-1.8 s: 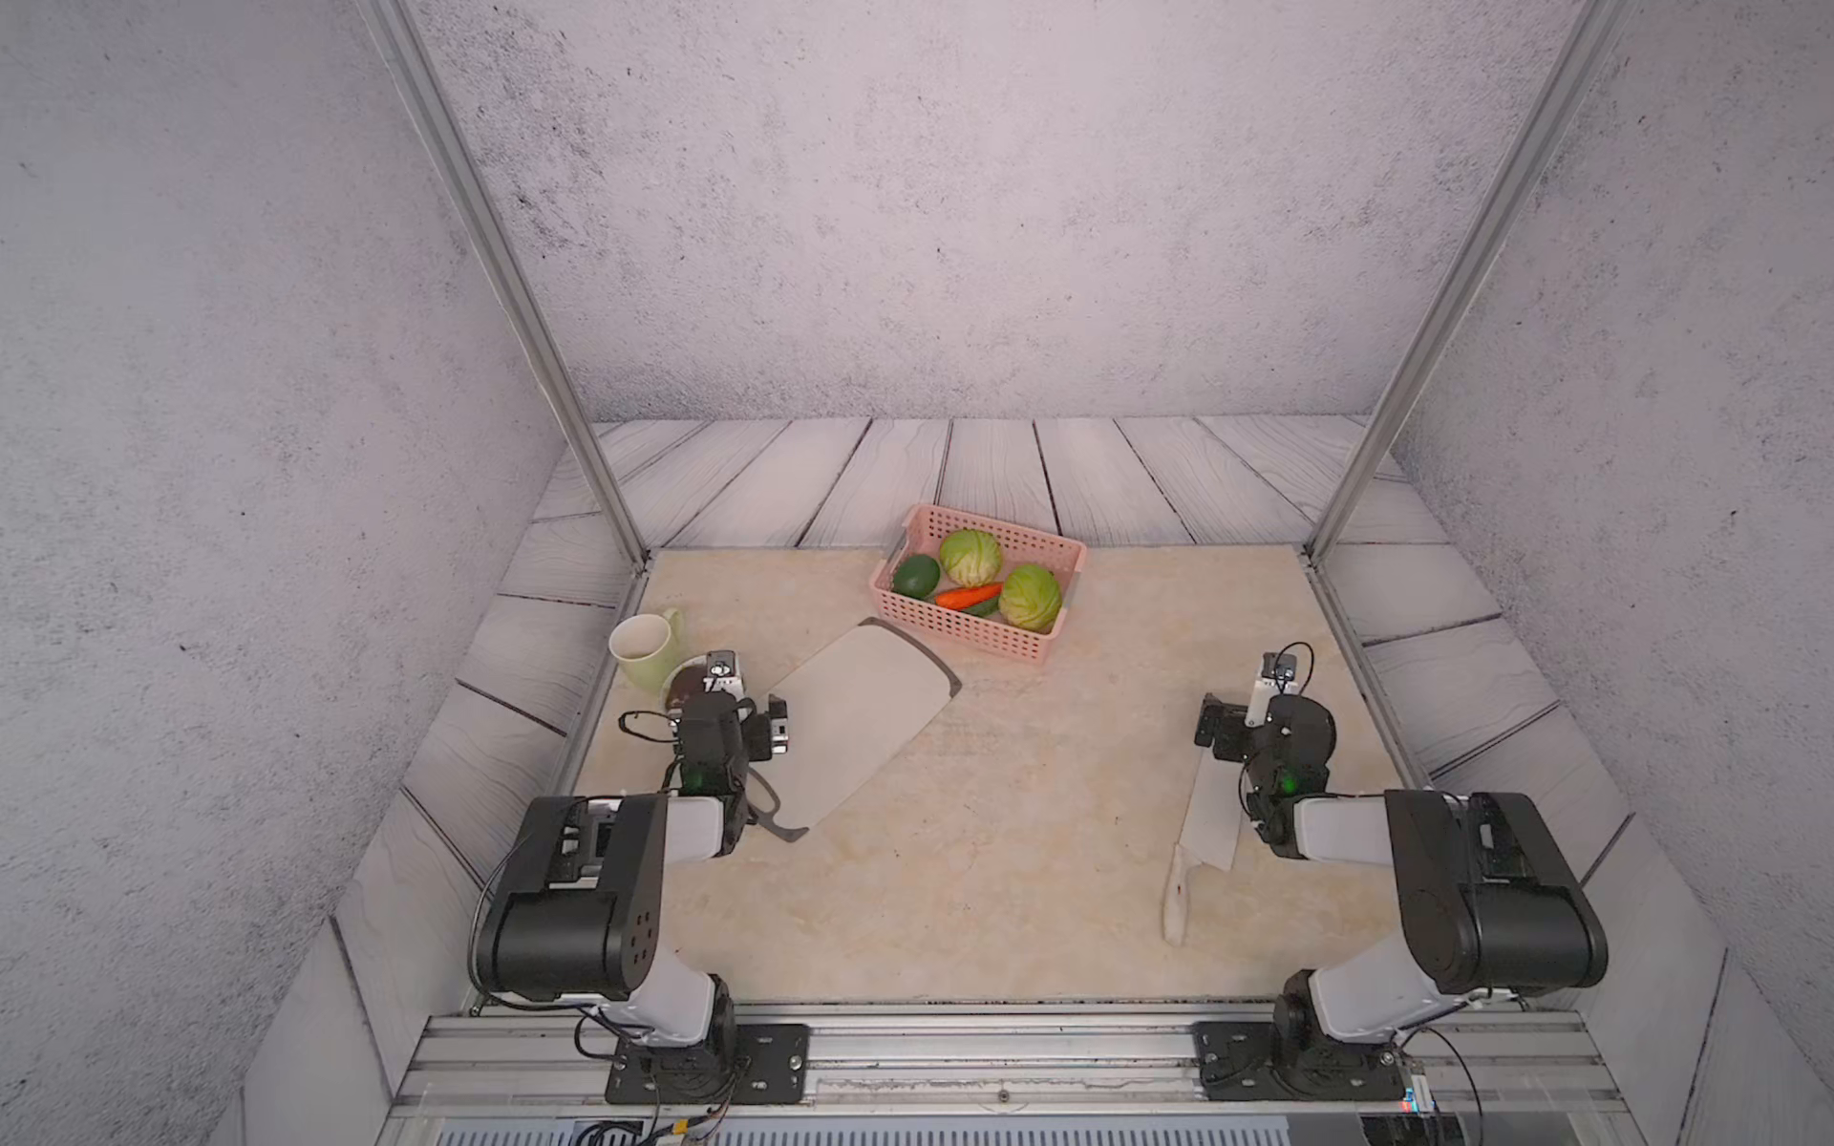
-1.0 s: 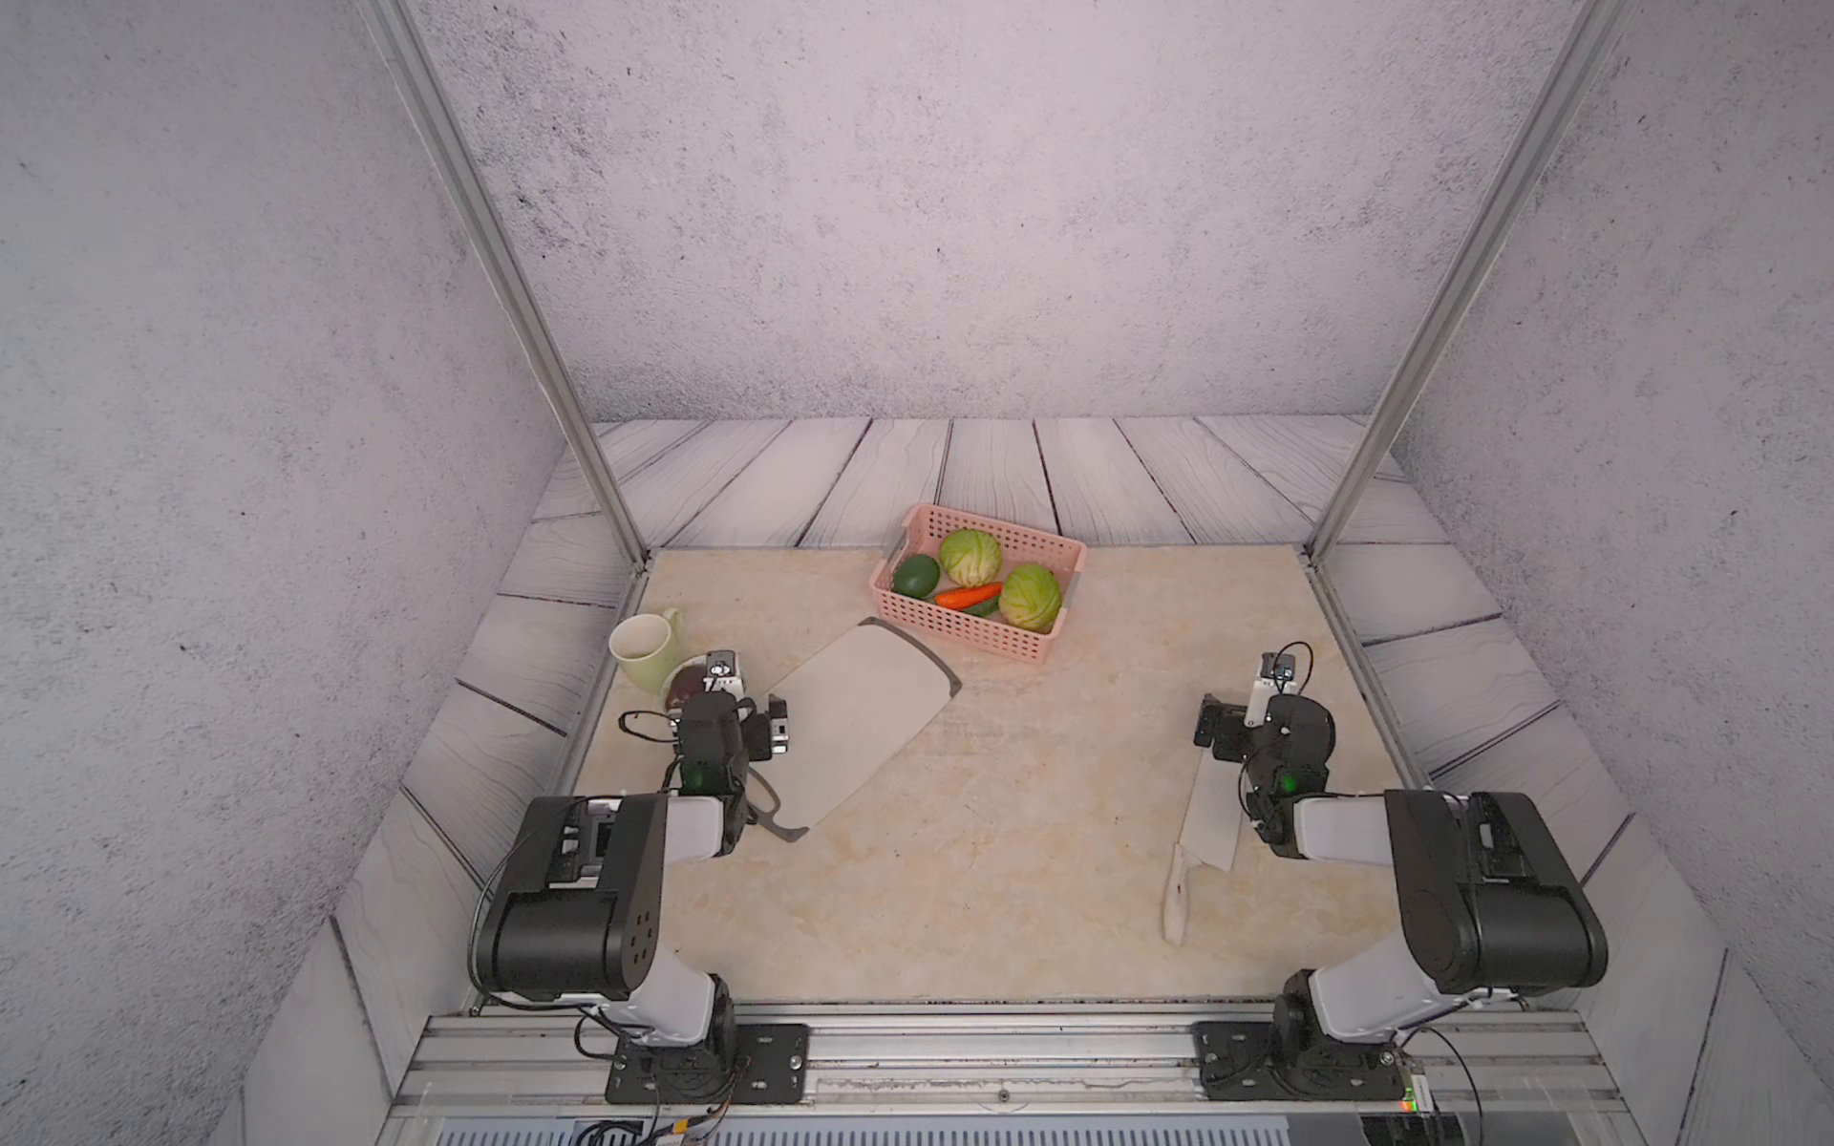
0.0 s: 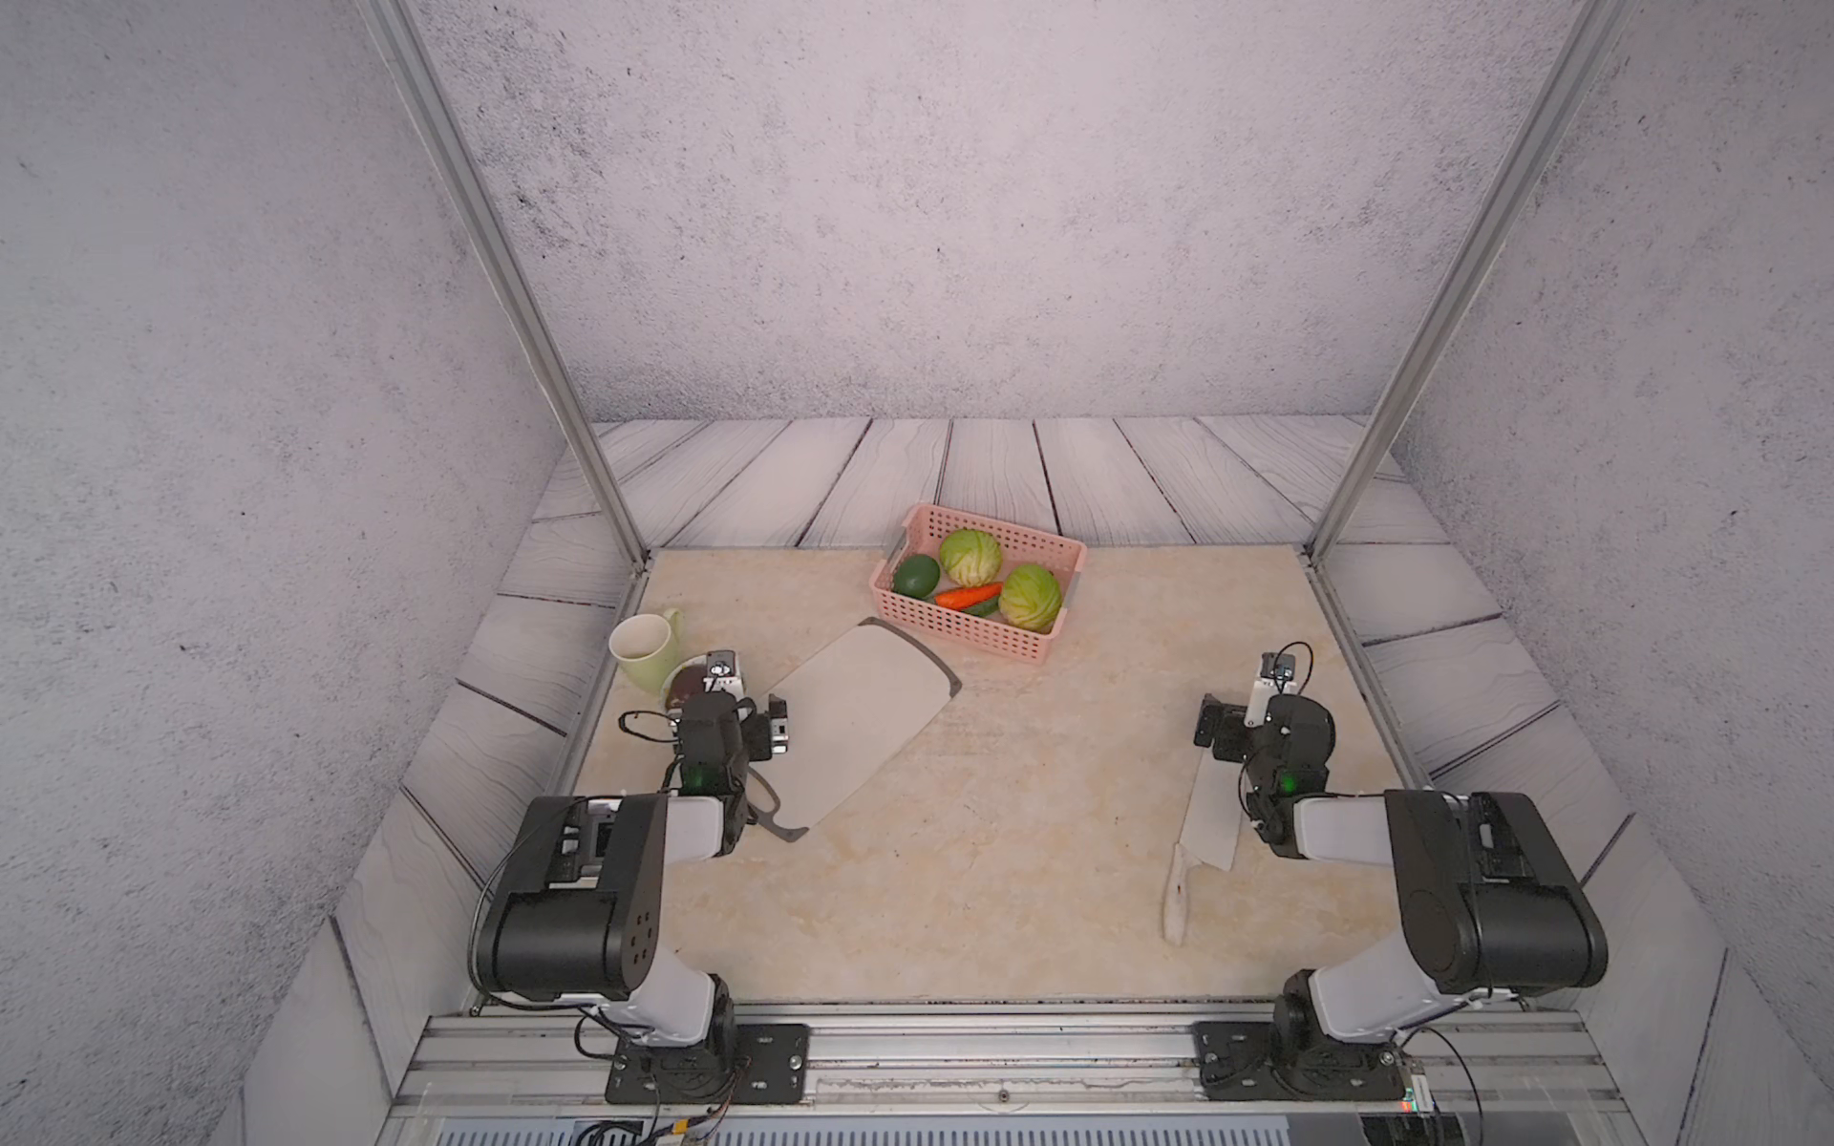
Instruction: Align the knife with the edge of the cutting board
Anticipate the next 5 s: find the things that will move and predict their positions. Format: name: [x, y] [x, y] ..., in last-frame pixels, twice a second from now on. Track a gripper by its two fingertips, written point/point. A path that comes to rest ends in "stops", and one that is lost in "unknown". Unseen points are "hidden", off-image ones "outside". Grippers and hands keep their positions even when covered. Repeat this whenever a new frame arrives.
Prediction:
robot's left gripper: [699, 703]/[769, 698] [699, 703]/[769, 698] [699, 703]/[769, 698] [645, 666]/[718, 641] [630, 684]/[700, 639] [677, 776]/[743, 726] [701, 822]/[756, 776] [718, 826]/[757, 795] [731, 810]/[755, 793] [741, 805]/[751, 798] [745, 813]/[755, 808]
robot's right gripper: [1206, 698]/[1278, 707] [1206, 698]/[1278, 707] [1206, 698]/[1278, 707] [1227, 659]/[1302, 675] [1191, 665]/[1259, 687] [1097, 749]/[1163, 755] [1085, 768]/[1149, 773] [1082, 778]/[1145, 782] [1077, 783]/[1140, 788] [1068, 785]/[1129, 788] [1060, 788]/[1121, 793]

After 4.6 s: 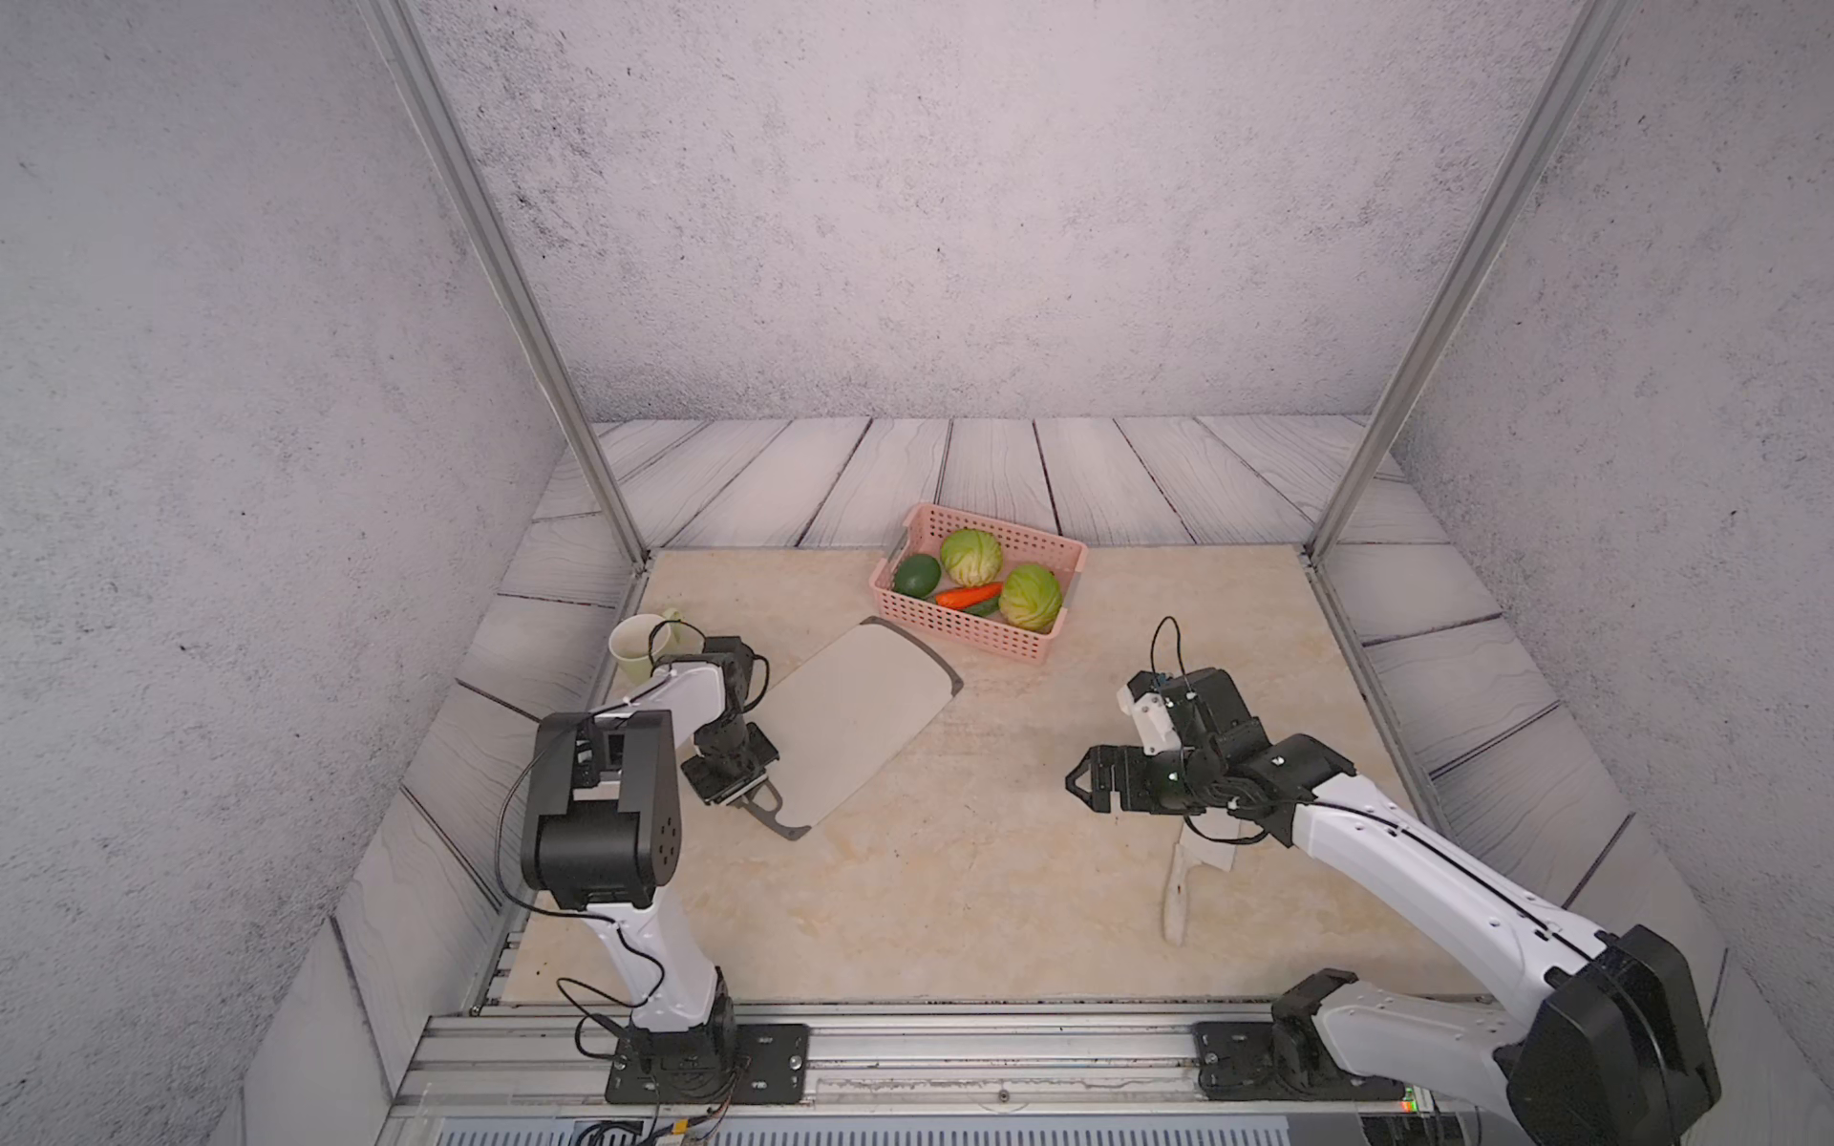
white cutting board with grey ends: [843, 725] [860, 745] [878, 765] [903, 782] [949, 776] [955, 774] stops
robot's left gripper: [741, 806]/[751, 799] [746, 816]/[756, 811] [755, 824]/[765, 820] [777, 819]/[787, 817] [821, 791]/[831, 790] [817, 775]/[846, 773] [804, 774]/[874, 768] [824, 776]/[892, 766] [831, 789]/[898, 778] stops
robot's right gripper: [1066, 783]/[1128, 787] [1055, 790]/[1118, 795] [1019, 750]/[1079, 755] [1016, 764]/[1077, 771] [1036, 794]/[1100, 805] [1045, 799]/[1110, 812] [1043, 792]/[1107, 807] [1038, 782]/[1101, 799] [1031, 793]/[1092, 808] [1030, 798]/[1091, 811] [1032, 818]/[1094, 829]

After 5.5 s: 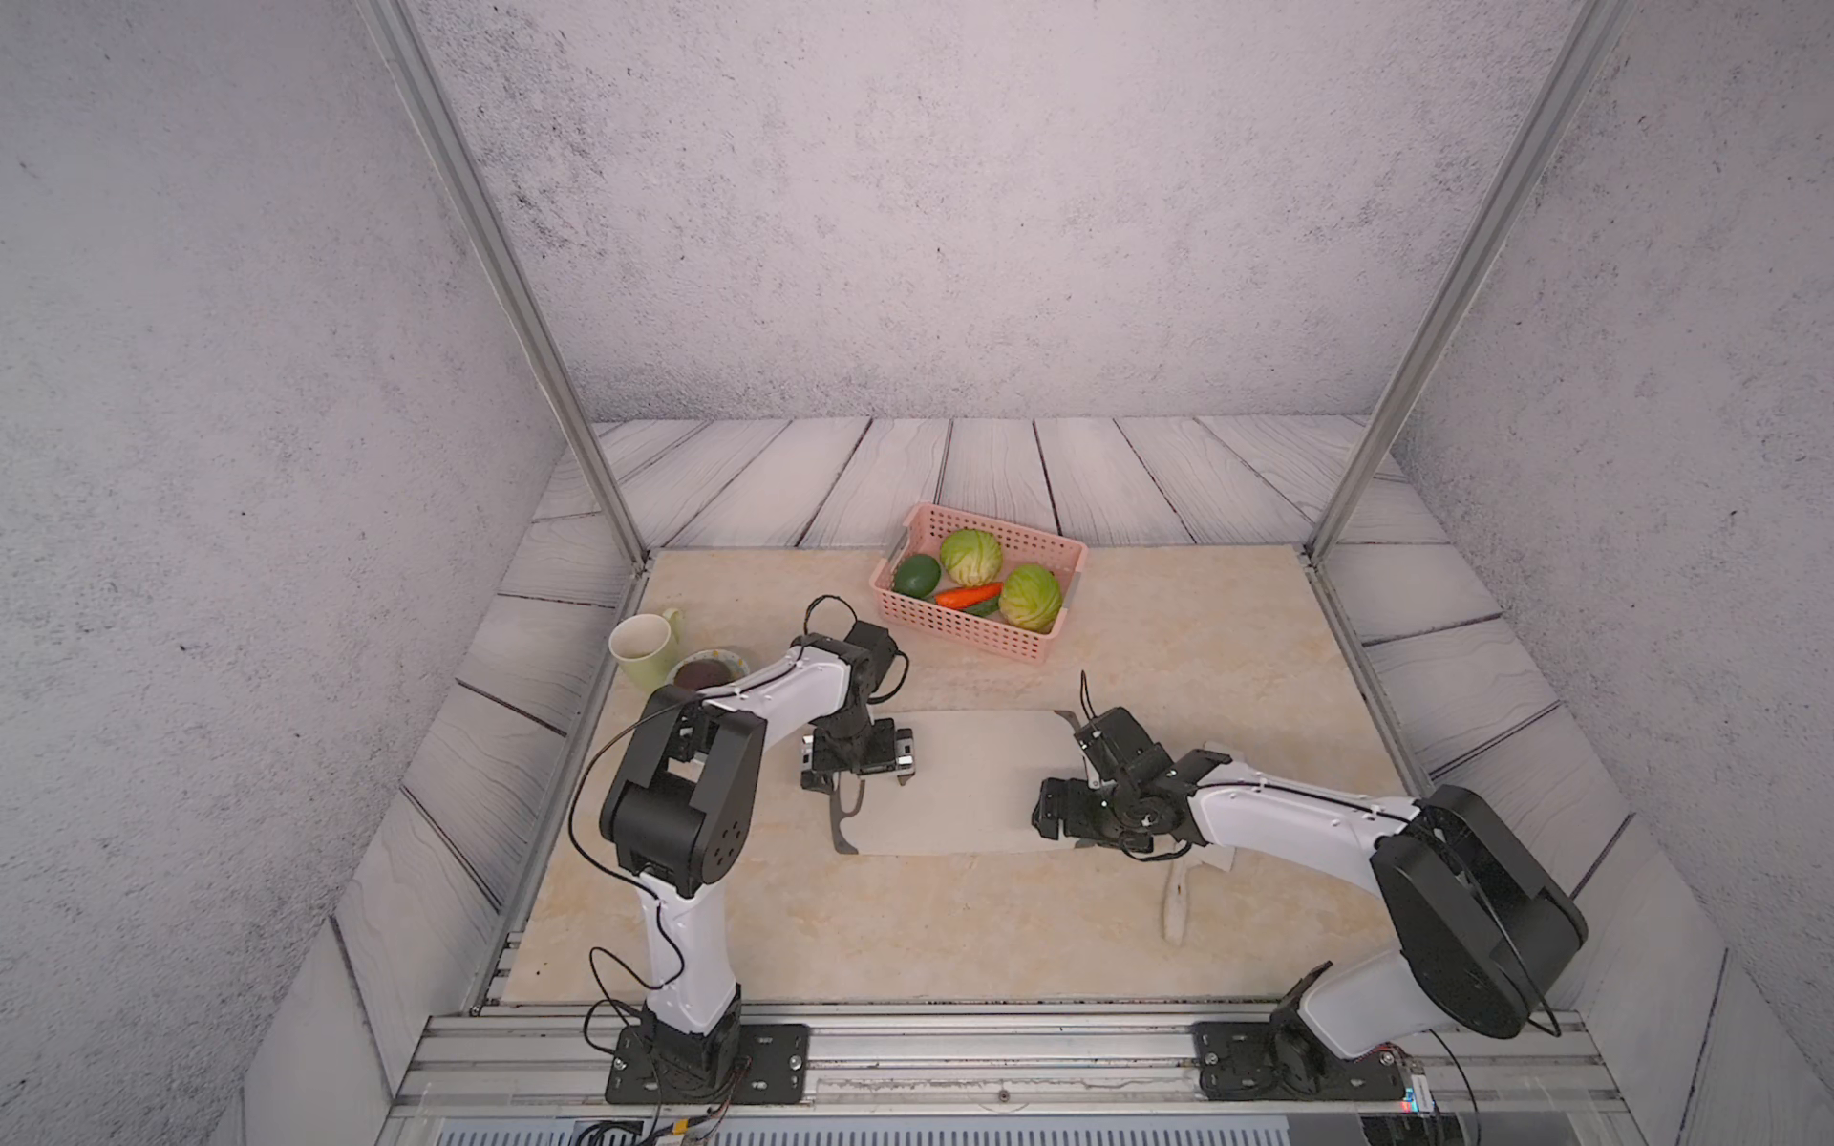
robot's left gripper: [837, 791]/[905, 782] [848, 790]/[915, 778] [858, 791]/[925, 781] [843, 746]/[912, 734] [800, 743]/[865, 718] [816, 760]/[876, 731] [832, 781]/[892, 752] stops
robot's right gripper: [1032, 821]/[1097, 832] [1033, 822]/[1099, 833] [1040, 829]/[1107, 840] [1046, 833]/[1115, 843] [1052, 797]/[1120, 808] stops

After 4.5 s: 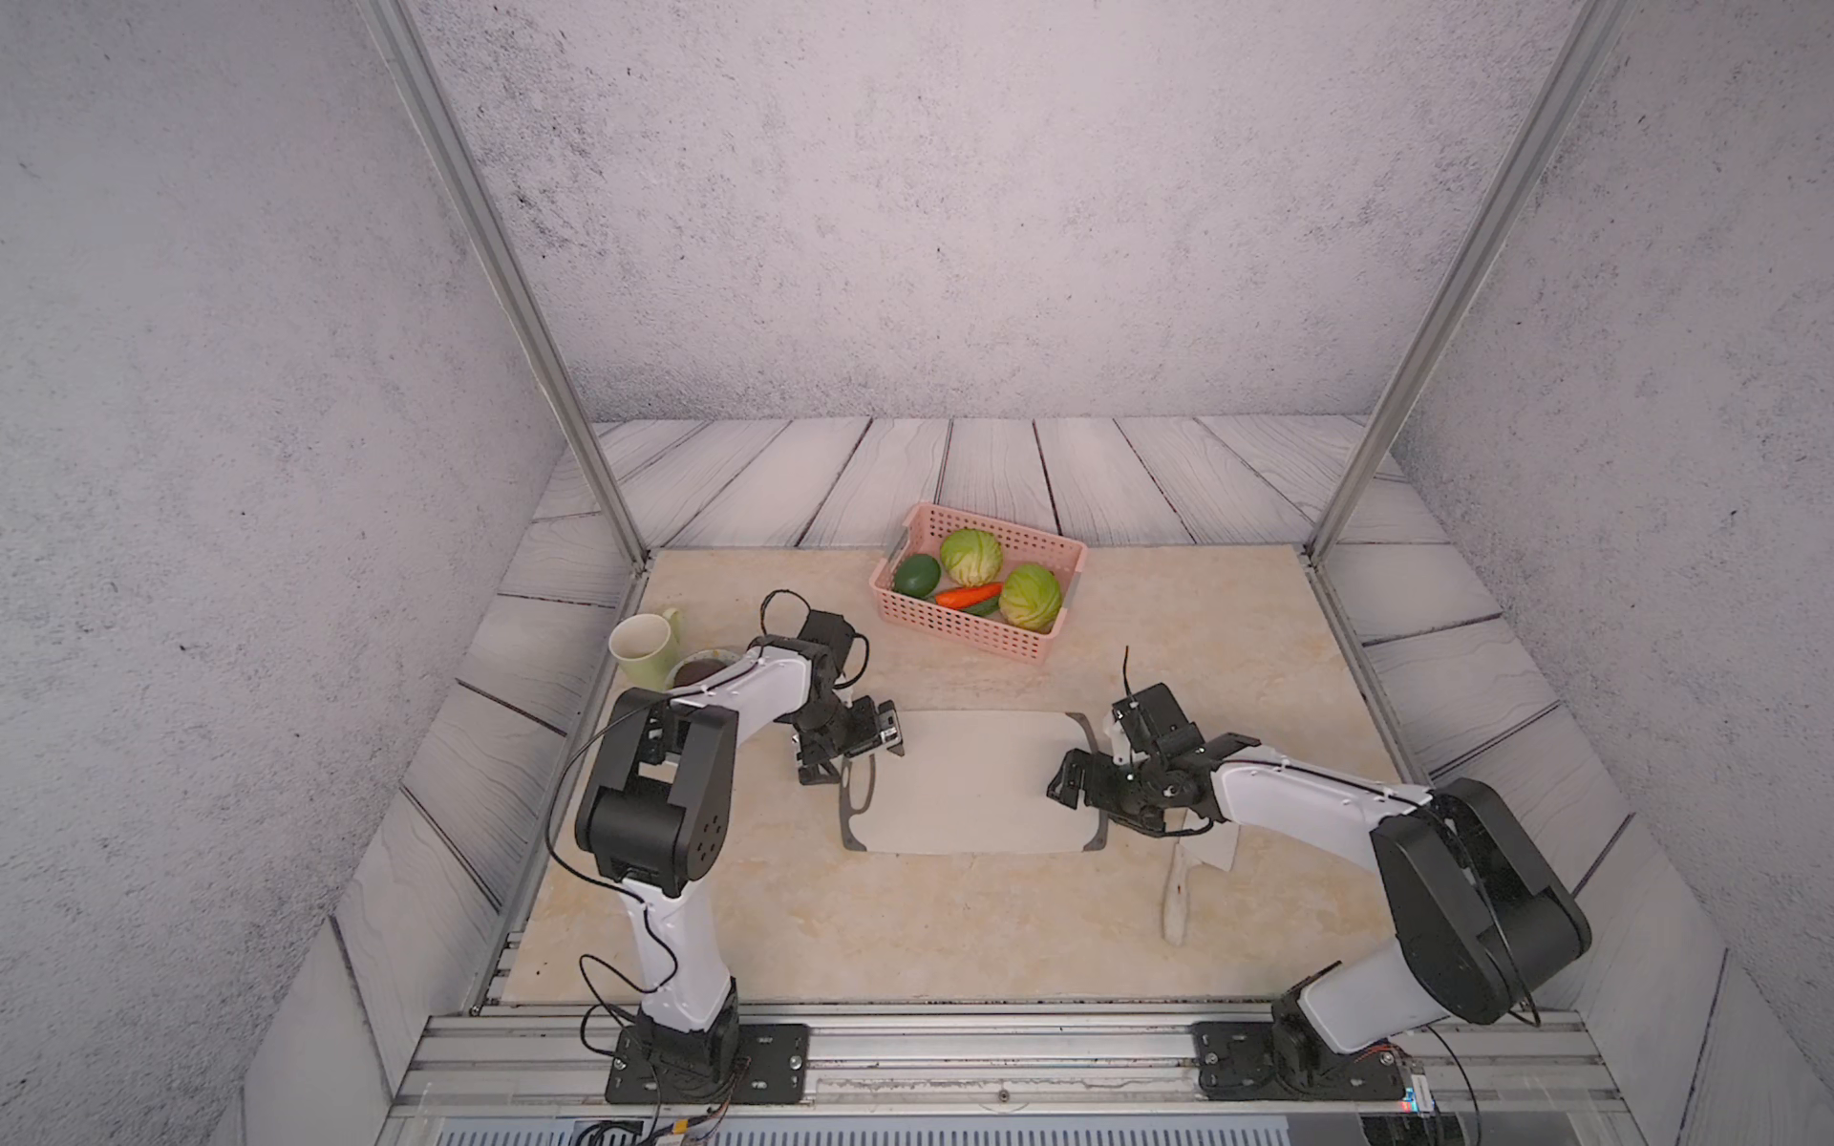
robot's left gripper: [843, 778]/[904, 753] [845, 777]/[906, 752] [846, 777]/[907, 752] [850, 776]/[911, 750] [843, 774]/[903, 747] [811, 749]/[872, 719] [773, 706]/[840, 679] [784, 701]/[854, 681] [813, 707]/[886, 699] stops
robot's right gripper: [1047, 793]/[1107, 816] [1050, 797]/[1109, 820] [1053, 803]/[1113, 826] [1054, 805]/[1114, 828] [1063, 815]/[1127, 839] [1067, 804]/[1133, 827] [1092, 814]/[1162, 836] [1127, 864]/[1199, 890] [1133, 880]/[1196, 903] [1134, 895]/[1200, 913] [1140, 894]/[1193, 905]

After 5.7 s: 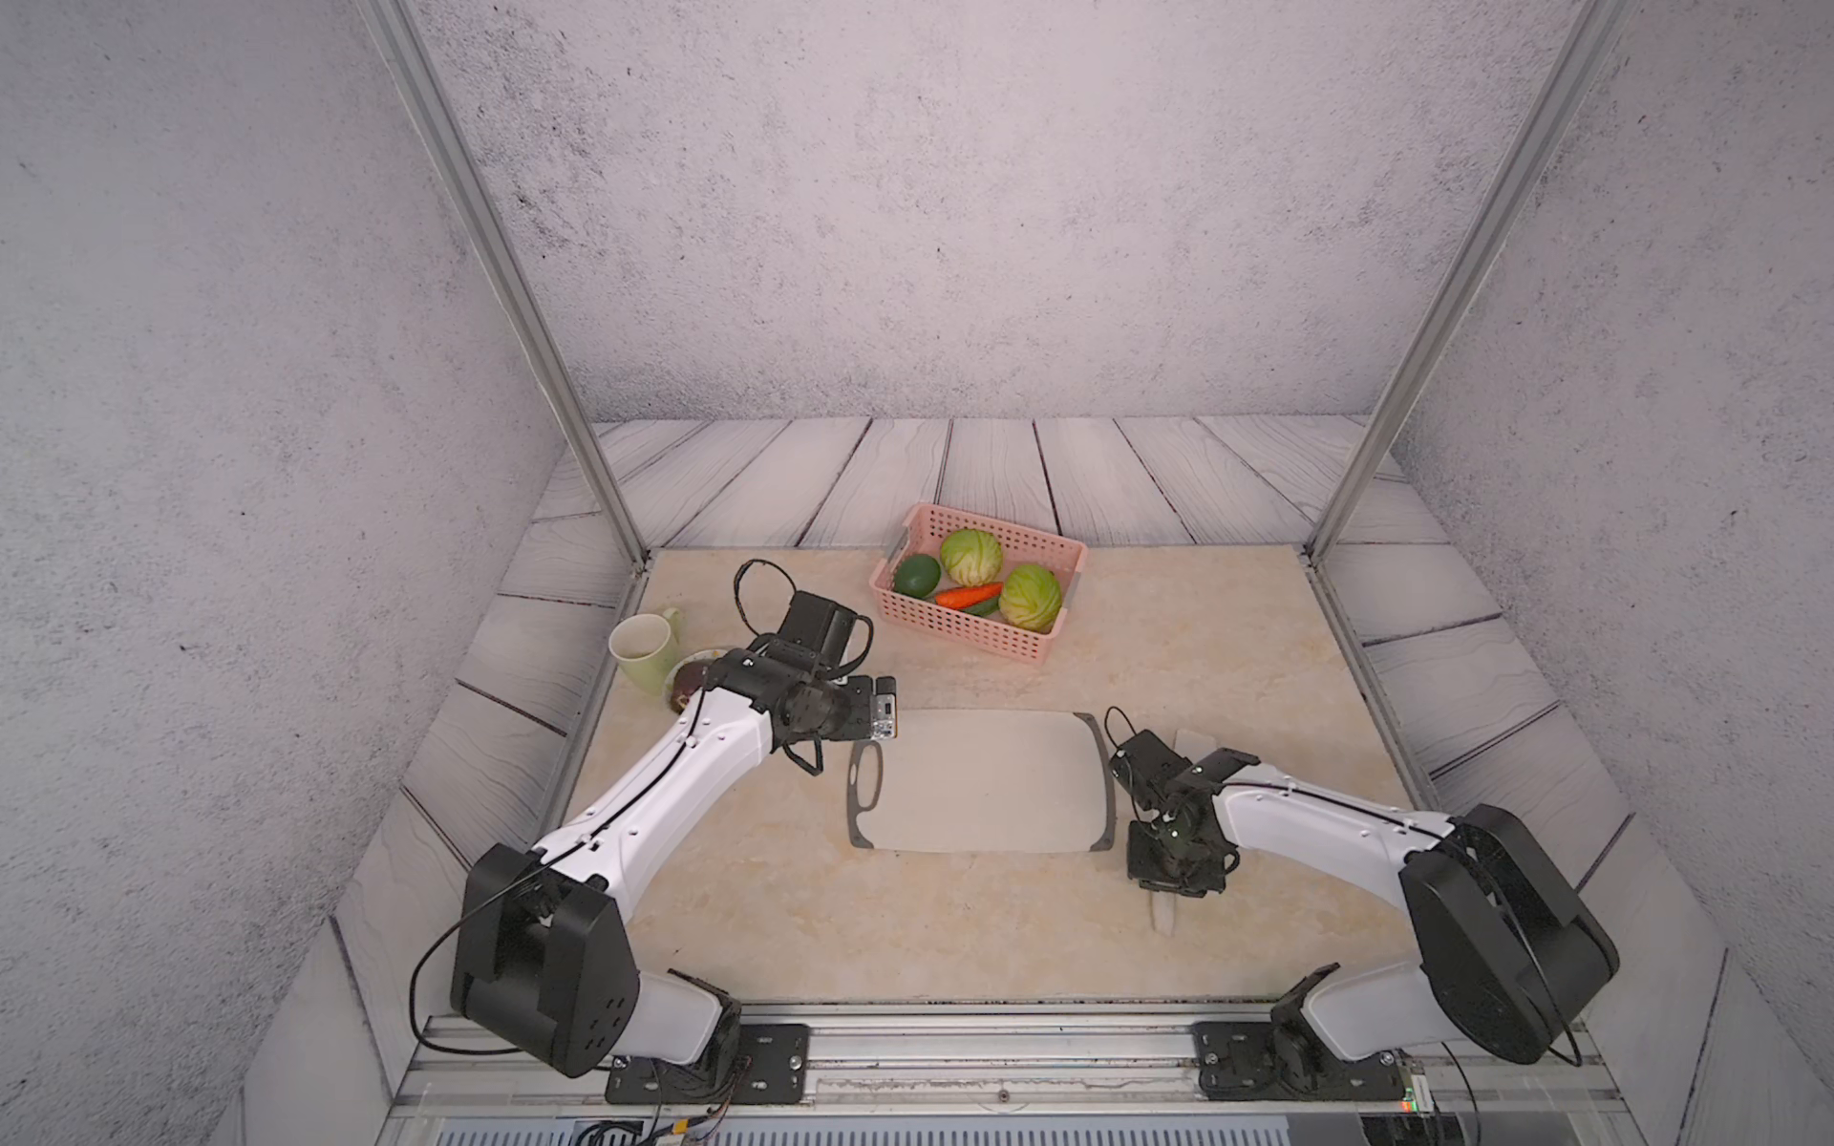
white kitchen knife: [1181, 819] [1175, 814] [1166, 808] [1166, 808] [1162, 806] [1161, 800] [1156, 788] [1131, 785] [1100, 785] [1083, 796] [1072, 802]
robot's right gripper: [1150, 882]/[1172, 886] [1150, 873]/[1171, 876] [1144, 863]/[1174, 868] [1146, 851]/[1171, 857] [1149, 850]/[1164, 854] [1149, 844]/[1165, 846] [1149, 829]/[1164, 831] [1116, 826]/[1131, 827] [1086, 832]/[1101, 833] [1071, 844]/[1085, 844] [1060, 849]/[1074, 848]

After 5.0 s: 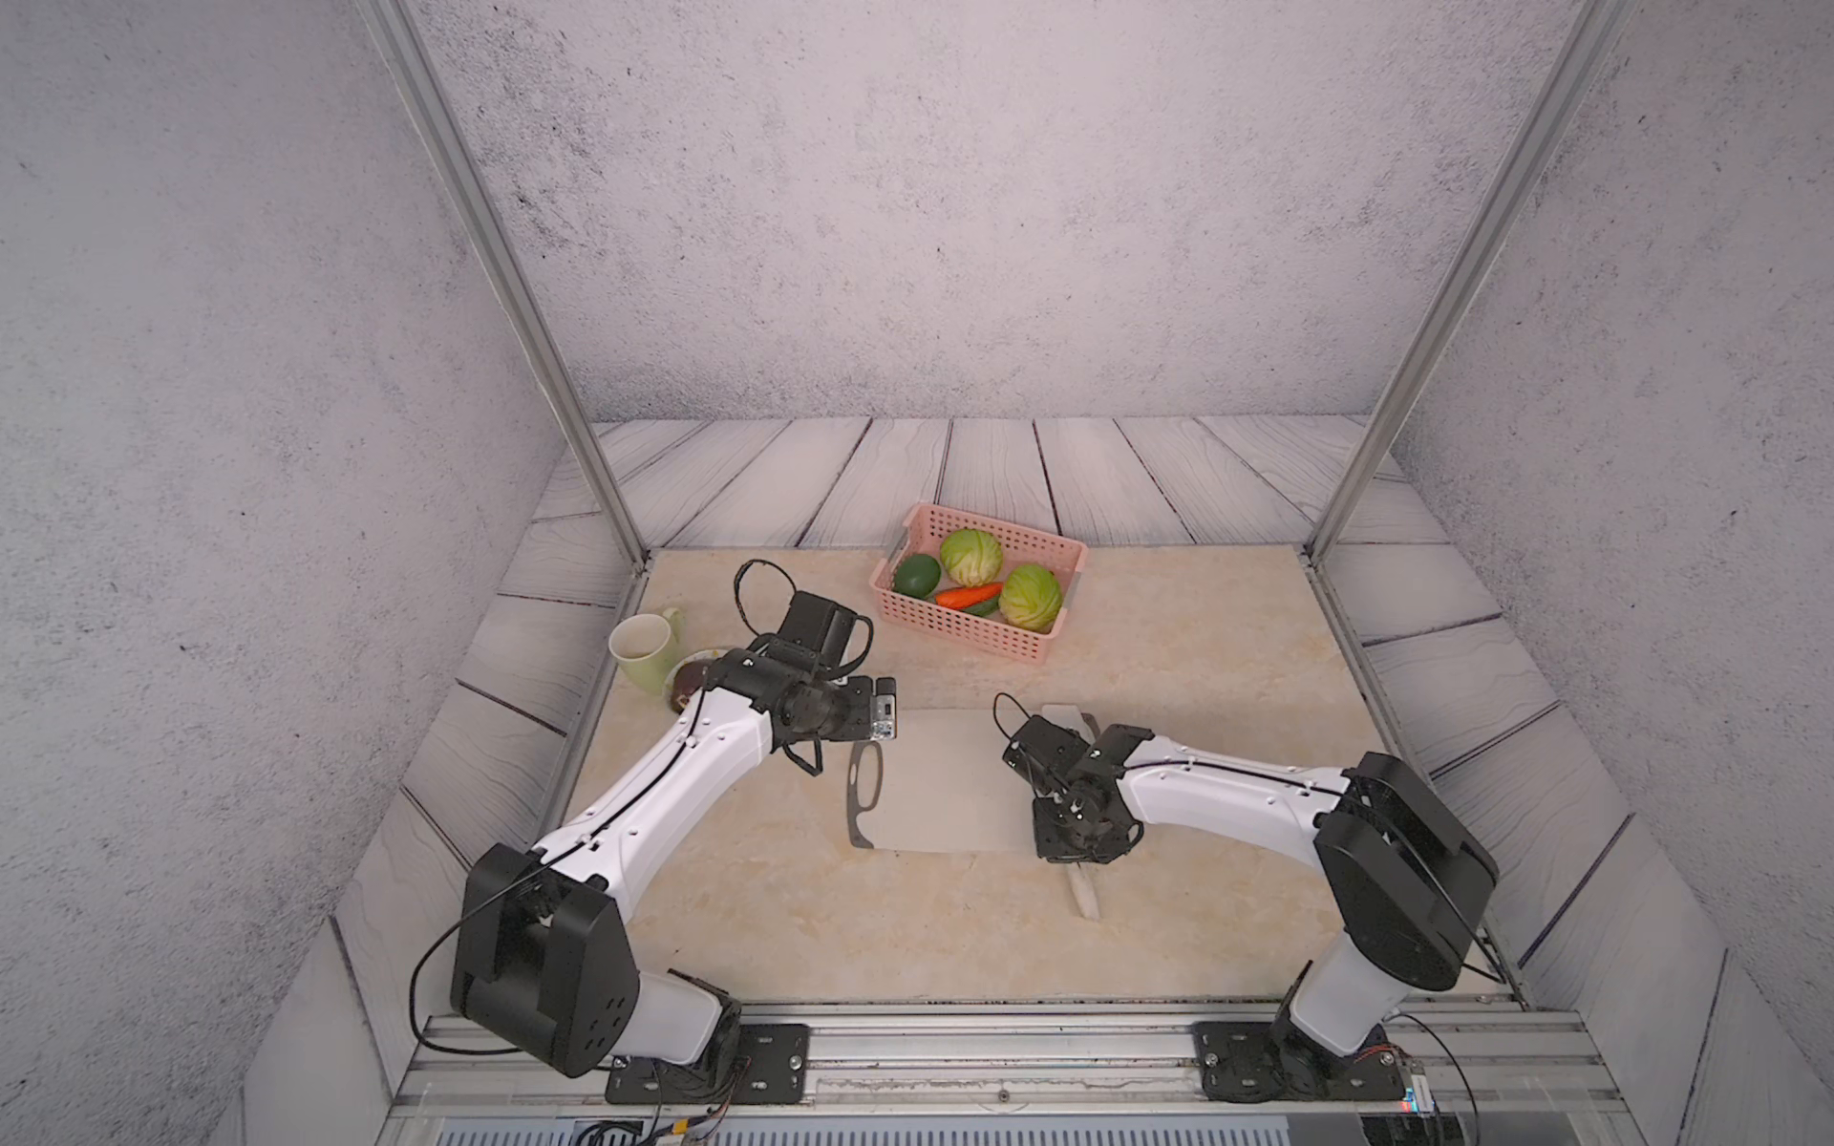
robot's right gripper: [1060, 849]/[1074, 848] [1055, 853]/[1069, 852] [1046, 853]/[1071, 852] [1048, 867]/[1081, 866] [1052, 884]/[1078, 883] [1052, 884]/[1074, 883] [1055, 885]/[1076, 885] [1043, 886]/[1064, 887] [1036, 887]/[1066, 889] [1042, 886]/[1062, 887] [1053, 887]/[1073, 887]

